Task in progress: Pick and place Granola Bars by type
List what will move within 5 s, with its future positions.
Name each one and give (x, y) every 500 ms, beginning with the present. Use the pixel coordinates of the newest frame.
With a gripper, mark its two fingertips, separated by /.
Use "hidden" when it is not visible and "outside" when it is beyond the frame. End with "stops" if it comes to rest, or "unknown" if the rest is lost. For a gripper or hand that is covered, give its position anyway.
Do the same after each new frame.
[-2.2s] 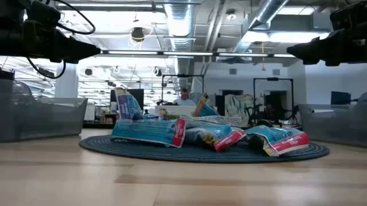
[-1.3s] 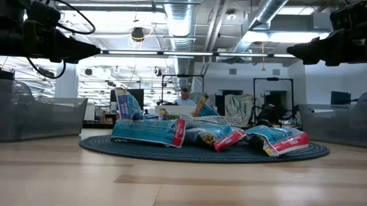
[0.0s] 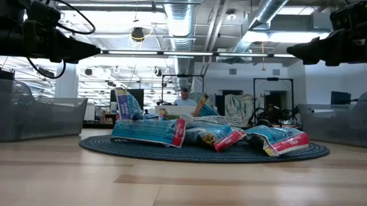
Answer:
robot's left gripper: (100, 51)/(96, 49) (100, 51)/(96, 49) (100, 51)/(96, 49) (100, 51)/(96, 48) (100, 53)/(95, 50) (99, 52)/(94, 47) (97, 37)/(89, 32) outside (127, 5)/(120, 2) (135, 53)/(121, 50) (133, 94)/(116, 100)
robot's right gripper: (294, 49)/(287, 51) (294, 49)/(287, 51) (293, 51)/(287, 50) (293, 40)/(287, 40) (294, 34)/(288, 39) (292, 32)/(286, 37) (293, 24)/(288, 28) (294, 21)/(288, 25) (294, 22)/(288, 26) (293, 26)/(288, 29) (293, 25)/(288, 29)

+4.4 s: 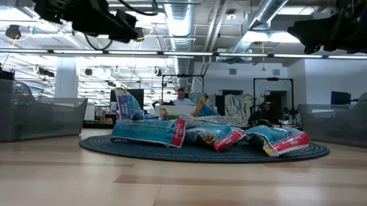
granola bar with purple label: (130, 108) (130, 107) (131, 107) (131, 107) (133, 111) (139, 118) (140, 120) (151, 113) (158, 103) (152, 110) (148, 114)
granola bar with orange label: (206, 110) (206, 110) (206, 110) (206, 110) (206, 110) (211, 110) (212, 110) (217, 110) (225, 110) stops
robot's left gripper: (138, 37)/(125, 33) (127, 90)/(109, 94) (138, 91)/(122, 98) (140, 88)/(122, 93) (140, 89)/(126, 93) (150, 103)/(137, 108) (144, 107)/(142, 107) (161, 94)/(161, 94) (174, 73)/(174, 73) (162, 95)/(162, 95) (159, 102)/(150, 105)

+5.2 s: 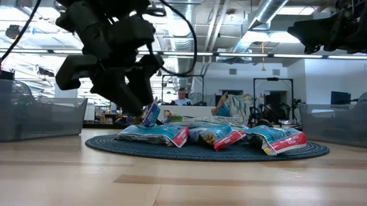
granola bar with purple label: (147, 116) (150, 115) (154, 114) (154, 100) (96, 81) (47, 82) (47, 102) (47, 122) (47, 126) stops
robot's left gripper: (153, 110)/(140, 115) (151, 113)/(142, 116) (149, 114)/(148, 114) (161, 95)/(161, 96) (101, 80)/(101, 80) (59, 84)/(59, 84) (67, 80)/(62, 85) (121, 23)/(122, 31) (117, 10)/(120, 18) outside outside
robot's right gripper: (293, 25)/(288, 29) (293, 25)/(288, 29) (293, 25)/(288, 29) (293, 25)/(288, 29) (293, 25)/(288, 29) (293, 25)/(288, 29) (296, 25)/(289, 29) (293, 6)/(284, 10) (238, 29)/(231, 31) (202, 39)/(198, 39) (209, 44)/(205, 44)

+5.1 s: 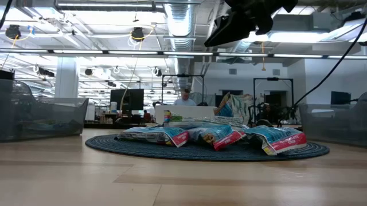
granola bar with orange label: (225, 110) (225, 110) (225, 111) (229, 103) (236, 90) (270, 82) (326, 81) (350, 109) (353, 128) stops
robot's left gripper: outside (180, 18)/(175, 18) (159, 64)/(155, 63) (143, 49)/(140, 49) (140, 48)/(137, 47) (140, 48)/(137, 47) (143, 45)/(140, 44) (142, 45)/(140, 45) (141, 52)/(132, 50) (146, 87)/(133, 87) (148, 121)/(136, 123)
robot's right gripper: (210, 44)/(205, 45) (235, 58)/(224, 61) (231, 95)/(220, 96) (225, 114)/(217, 113) (221, 100)/(221, 100) (261, 68)/(261, 68) (318, 77)/(318, 77) (333, 77)/(333, 76) (280, 52)/(275, 51) (272, 57)/(268, 55) (273, 70)/(268, 68)

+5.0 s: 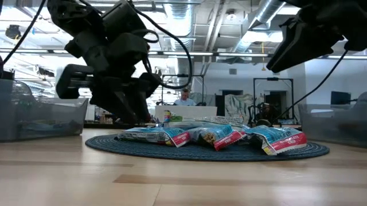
granola bar with red label: (153, 136) (153, 136) (154, 136) (154, 136) (153, 136) (151, 133) (150, 132) (172, 104) (185, 82) (183, 74) (179, 76)
robot's left gripper: (148, 121)/(136, 123) (140, 126)/(129, 127) (141, 128)/(125, 129) (138, 131)/(121, 133) (137, 132)/(124, 134) (133, 133)/(124, 135) (133, 133)/(129, 134) (140, 111)/(140, 112) (172, 79)/(172, 80) (168, 79)/(168, 79) (167, 79)/(168, 79)
robot's right gripper: (273, 70)/(268, 68) (271, 69)/(267, 66) (270, 67)/(266, 65) (270, 67)/(266, 65) (270, 67)/(266, 65) (270, 67)/(266, 65) (270, 67)/(266, 65) (270, 67)/(266, 65) (269, 67)/(265, 65) (269, 67)/(265, 65) (261, 70)/(258, 68)

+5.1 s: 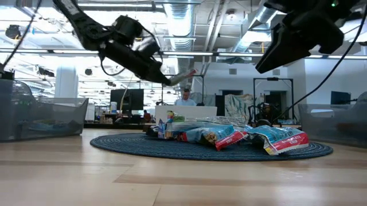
granola bar with red label: (179, 78) (191, 97) hidden hidden hidden hidden hidden hidden hidden hidden hidden
granola bar with green label: (206, 121) (206, 121) (206, 121) (206, 121) (206, 121) (206, 121) (207, 123) (204, 113) (200, 101) (272, 84) (327, 76)
robot's left gripper: (170, 83)/(170, 83) (179, 99)/(180, 99) (177, 100)/(179, 101) (170, 82)/(169, 81) (133, 57)/(127, 55) (124, 42)/(118, 41) (125, 44)/(119, 42) (126, 45)/(121, 44) stops
robot's right gripper: (259, 71)/(257, 69) (265, 85)/(262, 81) (262, 84)/(259, 80) (247, 69)/(239, 68) (235, 57)/(227, 58) (211, 104)/(205, 103) (212, 123)/(205, 122) (211, 122)/(210, 122) (201, 95)/(201, 95) (262, 77)/(262, 77) (334, 80)/(334, 80)

